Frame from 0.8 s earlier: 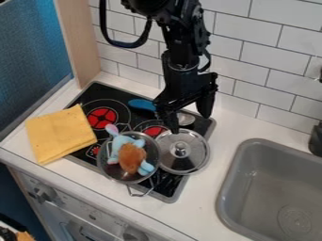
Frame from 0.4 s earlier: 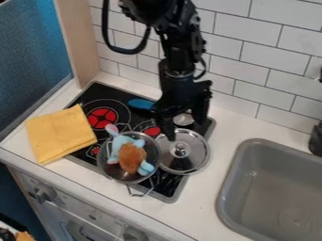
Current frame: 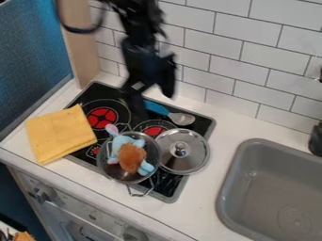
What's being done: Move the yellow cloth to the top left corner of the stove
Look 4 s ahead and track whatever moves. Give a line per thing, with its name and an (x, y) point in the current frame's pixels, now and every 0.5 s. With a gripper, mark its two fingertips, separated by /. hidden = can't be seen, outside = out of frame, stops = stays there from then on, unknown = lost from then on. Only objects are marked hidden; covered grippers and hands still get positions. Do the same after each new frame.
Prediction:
yellow cloth: (60, 133) (60, 133) (60, 133) (62, 132) (70, 125) (83, 111) (98, 99) (107, 96) (111, 99)
black robot gripper: (142, 116)/(169, 97) (85, 121)/(108, 99) (37, 135)/(55, 113) (48, 144)/(66, 124) (57, 137)/(76, 119) (72, 122)/(90, 105) (88, 109)/(106, 94) (104, 97)/(122, 82) (120, 86)/(138, 69)

